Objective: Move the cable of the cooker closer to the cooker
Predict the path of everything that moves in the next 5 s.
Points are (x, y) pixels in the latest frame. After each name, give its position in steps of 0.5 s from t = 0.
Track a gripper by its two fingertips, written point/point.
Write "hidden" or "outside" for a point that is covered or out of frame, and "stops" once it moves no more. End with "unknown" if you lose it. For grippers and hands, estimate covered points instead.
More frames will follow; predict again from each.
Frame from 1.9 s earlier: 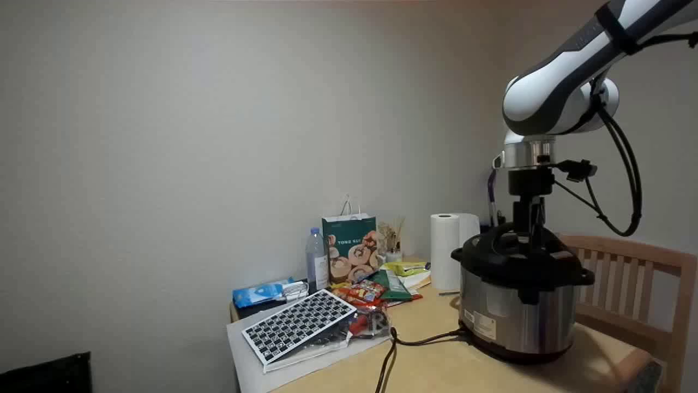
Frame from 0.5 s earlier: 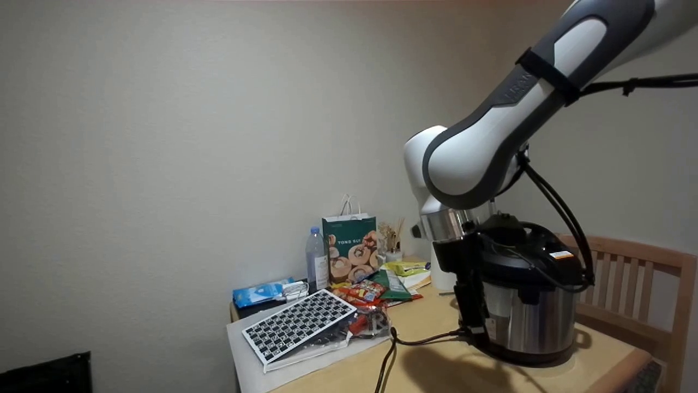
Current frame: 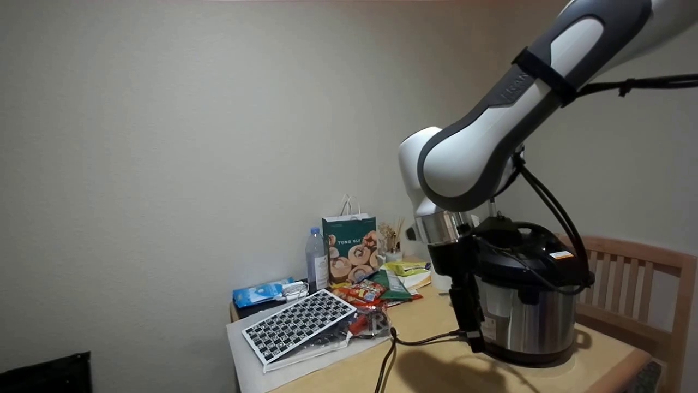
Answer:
gripper: (480, 322)/(480, 349) (443, 375)/outside (430, 389)/outside outside outside outside outside outside outside outside outside

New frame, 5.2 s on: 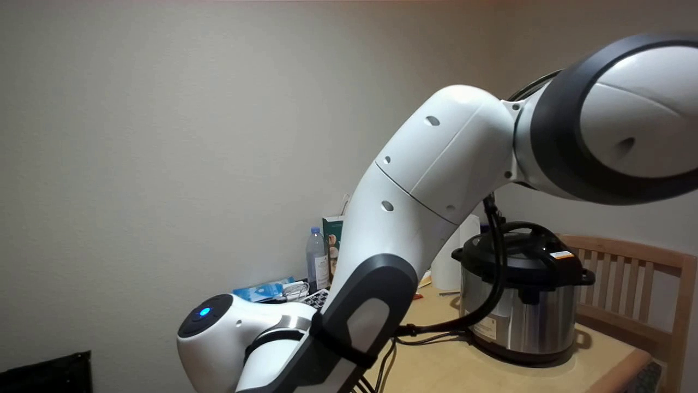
black cooker power cable: (398, 353) (397, 352) (397, 351) (397, 349) (398, 347) (402, 343) (406, 341) (412, 337) (420, 333) stops
gripper: outside outside outside outside outside (342, 365)/(338, 372) (363, 364)/(360, 371) (388, 350)/(384, 356) (438, 332)/(433, 336) (434, 337)/(429, 341) (457, 323)/(454, 328)

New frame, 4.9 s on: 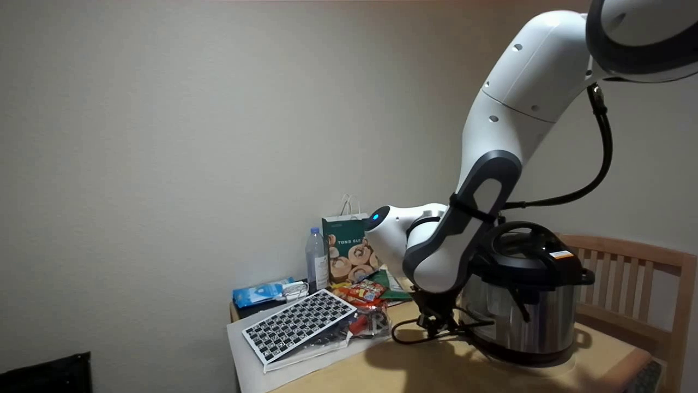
black cooker power cable: (422, 332) (423, 330) (424, 329) (426, 328) (428, 328) (431, 327) (433, 327) (436, 328) stops
gripper: (454, 325)/(451, 329) (458, 324)/(456, 329) (446, 310)/(443, 315) (440, 312)/(437, 316) (425, 307)/(422, 311) (426, 304)/(423, 308) (423, 308)/(420, 312) (418, 299)/(414, 302) (425, 290)/(415, 297) (414, 281)/(396, 293) (416, 289)/(397, 302)

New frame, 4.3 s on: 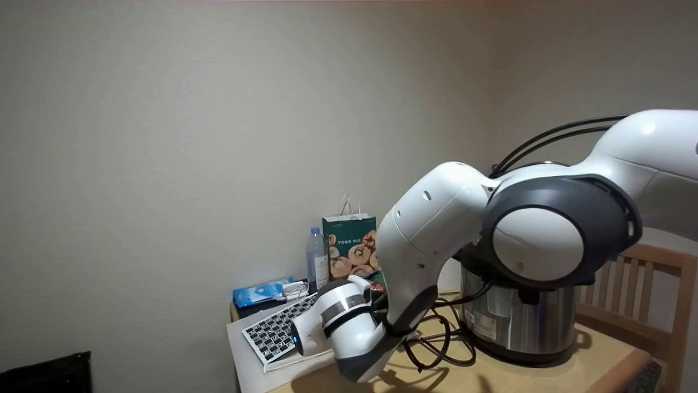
gripper: (420, 285)/(405, 296) (414, 281)/(395, 294) (417, 303)/(397, 316) (406, 309)/(383, 322) (395, 293)/(366, 302) (399, 295)/(370, 303) (423, 295)/(393, 299) (437, 288)/(408, 290) (441, 280)/(412, 282) (466, 291)/(441, 287) (454, 298)/(430, 292)

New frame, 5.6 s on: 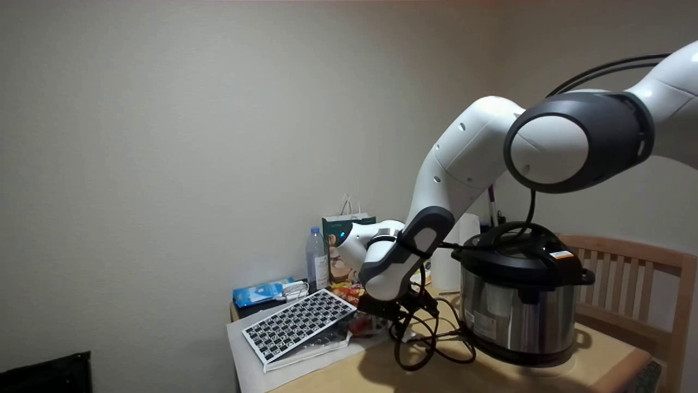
gripper: (436, 315)/(413, 308) (435, 313)/(412, 306) (429, 317)/(408, 310) (431, 313)/(419, 311) (453, 296)/(451, 297) (453, 300)/(443, 302) (443, 315)/(426, 314) (437, 318)/(418, 310) (433, 326)/(417, 311) (432, 323)/(423, 314) (432, 316)/(428, 314)

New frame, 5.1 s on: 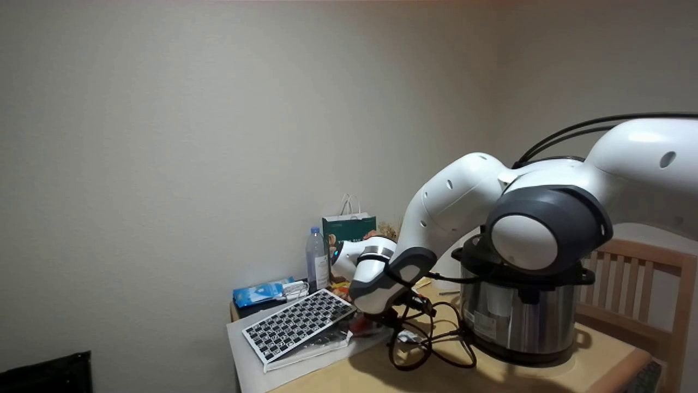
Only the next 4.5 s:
gripper: (435, 313)/(432, 312) (447, 304)/(443, 304) (446, 305)/(441, 306) (452, 302)/(448, 305) (446, 306)/(442, 309) (468, 298)/(465, 302) (468, 299)/(464, 302) (461, 302)/(450, 310) (453, 312)/(433, 324) (438, 326)/(418, 337)

